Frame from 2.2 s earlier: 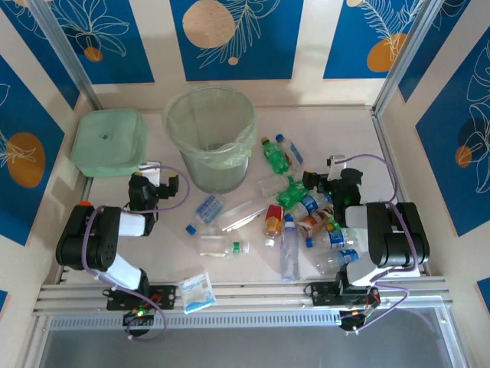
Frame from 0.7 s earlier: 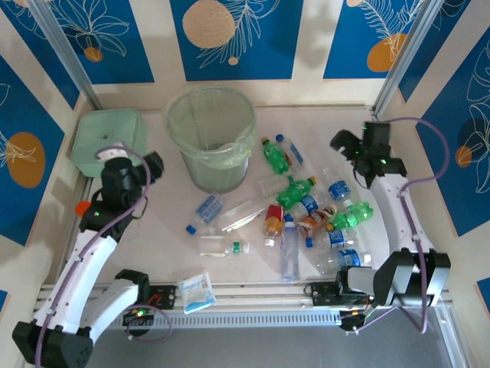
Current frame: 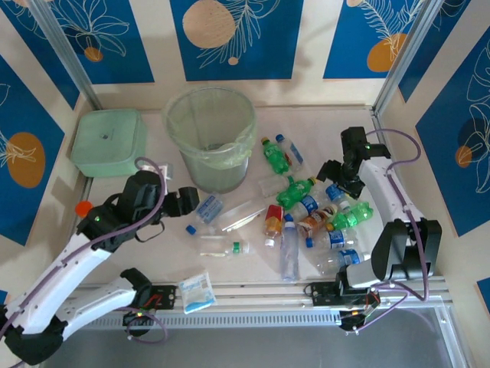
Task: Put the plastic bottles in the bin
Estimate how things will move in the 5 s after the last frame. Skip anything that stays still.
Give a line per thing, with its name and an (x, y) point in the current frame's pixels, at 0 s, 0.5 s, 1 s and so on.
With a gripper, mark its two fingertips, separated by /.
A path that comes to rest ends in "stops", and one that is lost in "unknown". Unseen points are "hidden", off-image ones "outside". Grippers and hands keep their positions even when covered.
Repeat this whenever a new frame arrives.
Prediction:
clear bottle with blue label and white cap: (335, 191) (335, 190) (334, 183) (334, 179) (334, 179) (336, 180) (339, 175) (334, 150) (291, 83) (245, 83) (217, 105)
robot's left gripper: (174, 196)/(195, 194) (180, 200)/(201, 198) (186, 198)/(204, 197) (187, 200)/(204, 199) (189, 200)/(203, 200) (189, 201)/(203, 200) (189, 202)/(203, 201) (188, 202)/(202, 202) (189, 202)/(203, 201) (189, 202)/(203, 202) (186, 205)/(200, 205)
robot's right gripper: (325, 182)/(347, 193) (327, 185)/(347, 196) (326, 183)/(345, 194) (324, 184)/(342, 193) (324, 190)/(341, 199) (328, 194)/(339, 199) (330, 194)/(336, 197) (333, 170)/(340, 173) (292, 108)/(299, 109) (226, 114)/(233, 114) (220, 127)/(227, 127)

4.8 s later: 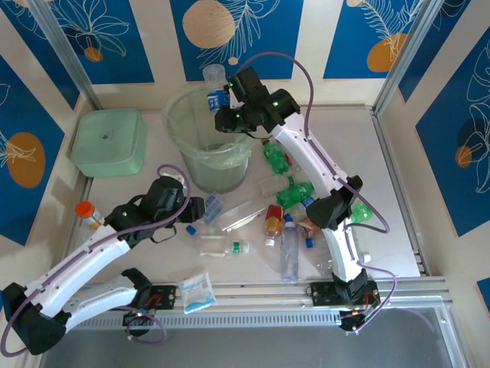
clear bottle with blue label and white cap: (217, 94) (217, 123) (217, 153) (217, 153) (217, 153) (217, 153) (217, 153) (217, 153) (217, 153) hidden (217, 153)
clear unlabelled square bottle: (239, 216) (239, 216) (239, 216) (239, 216) (239, 216) (243, 210) (245, 209) (252, 202) (259, 193) (253, 155) (234, 105)
robot's left gripper: (188, 205)/(201, 204) (184, 207)/(201, 206) (179, 214)/(200, 213) (189, 223)/(209, 224) (216, 214)/(240, 226) (226, 208)/(246, 221) (231, 217)/(245, 226) (235, 214)/(247, 223) (247, 199)/(259, 209) (242, 159)/(257, 169) (224, 110)/(242, 119)
robot's right gripper: (221, 125)/(227, 124) (214, 126)/(230, 126) (211, 123)/(229, 121) (294, 133)/(315, 139) (316, 177)/(335, 186) (316, 180)/(334, 190) (317, 182)/(334, 192) (318, 183)/(335, 192) (320, 184)/(337, 194) stops

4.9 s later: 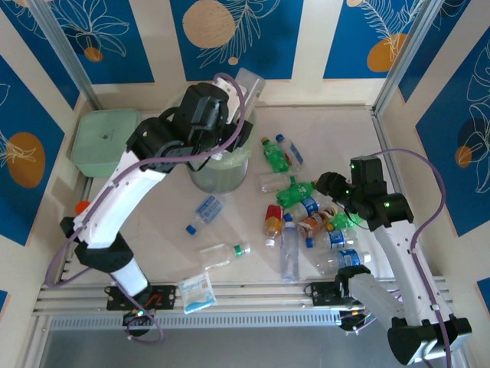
clear unlabelled square bottle: (237, 109) (223, 92) (221, 97) (215, 144) (215, 153) (215, 158) stops
robot's left gripper: (226, 114)/(245, 124) (211, 98)/(228, 104) (213, 103)/(229, 107) (207, 119)/(227, 124) (202, 108)/(228, 113) (209, 113)/(234, 121) (218, 178)/(237, 190) (216, 198)/(233, 207) (214, 206)/(231, 214) stops
robot's right gripper: (323, 184)/(339, 194) (320, 187)/(336, 197) (318, 190)/(334, 200) (318, 191)/(334, 201) (318, 191)/(334, 201) (323, 192)/(340, 202) (345, 205)/(362, 218) (354, 211)/(366, 227) (347, 207)/(358, 222) (346, 204)/(356, 217) (343, 203)/(353, 216)

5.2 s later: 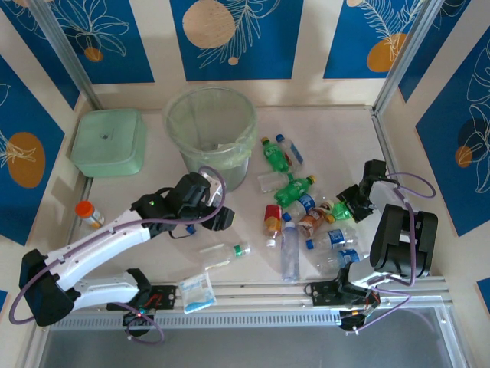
green bottle with yellow cap: (348, 207) (349, 202) (339, 173) (298, 126) (252, 106) (225, 101) (207, 148) (217, 146) (228, 143) stops
robot's left gripper: (214, 208)/(230, 216) (212, 208)/(229, 215) (211, 209)/(228, 216) (208, 210)/(225, 217) (202, 217)/(219, 221) (200, 217)/(218, 221) (198, 217)/(217, 221) (187, 222)/(212, 226) (184, 221)/(206, 224) (185, 229)/(205, 231) (191, 232)/(206, 235)
robot's right gripper: (343, 203)/(353, 216) (346, 199)/(356, 211) (340, 171)/(352, 181) (291, 122)/(306, 126) (237, 96)/(252, 96) (216, 99)/(234, 100) (217, 102)/(237, 102) (265, 118)/(285, 121) (290, 160)/(309, 166) (304, 168)/(322, 175) (307, 170)/(325, 177)

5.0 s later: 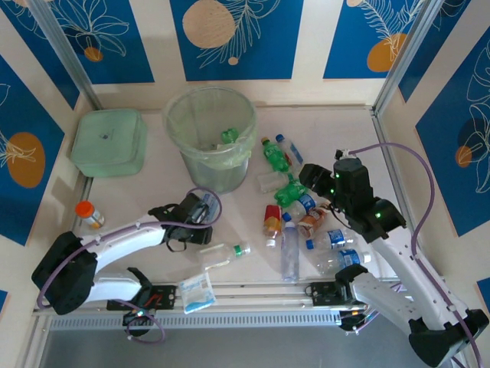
clear bottle with pale blue label and blue cap: (204, 212) (204, 212) (205, 211) (216, 204) (235, 187) (226, 147) (218, 108) (214, 117) (212, 139) (211, 152) (211, 152)
robot's left gripper: (191, 232)/(206, 235) (194, 232)/(204, 234) (196, 234)/(203, 235) (206, 228)/(212, 231) (223, 212)/(229, 216) (229, 164)/(236, 168) (210, 128)/(217, 130) (206, 131)/(212, 133) (202, 137)/(214, 139) (193, 124)/(214, 127) (193, 175)/(215, 186)
robot's right gripper: (307, 170)/(325, 177) (310, 172)/(327, 180) (312, 174)/(330, 183) (313, 175)/(331, 184) (317, 178)/(333, 188) (316, 179)/(332, 189) (315, 179)/(331, 189) (317, 180)/(333, 191) (318, 182)/(334, 192) (318, 183)/(334, 193) (317, 186)/(333, 196)

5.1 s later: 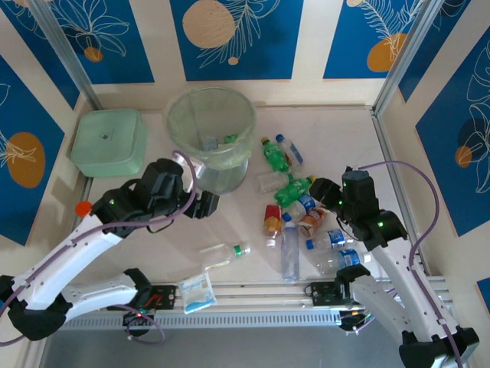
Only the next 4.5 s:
clear bottle with green neck band: (223, 254) (223, 254) (223, 254) (223, 253) (225, 251) (236, 223) (247, 195) (225, 145) (213, 119) (210, 119)
robot's left gripper: (193, 185)/(215, 196) (197, 227)/(221, 242) (205, 242)/(227, 260) (208, 248)/(227, 265) (214, 249)/(228, 262) (220, 243)/(231, 253) (239, 189)/(253, 201) (217, 129)/(232, 138) (207, 107)/(222, 113) (198, 109)/(213, 114)

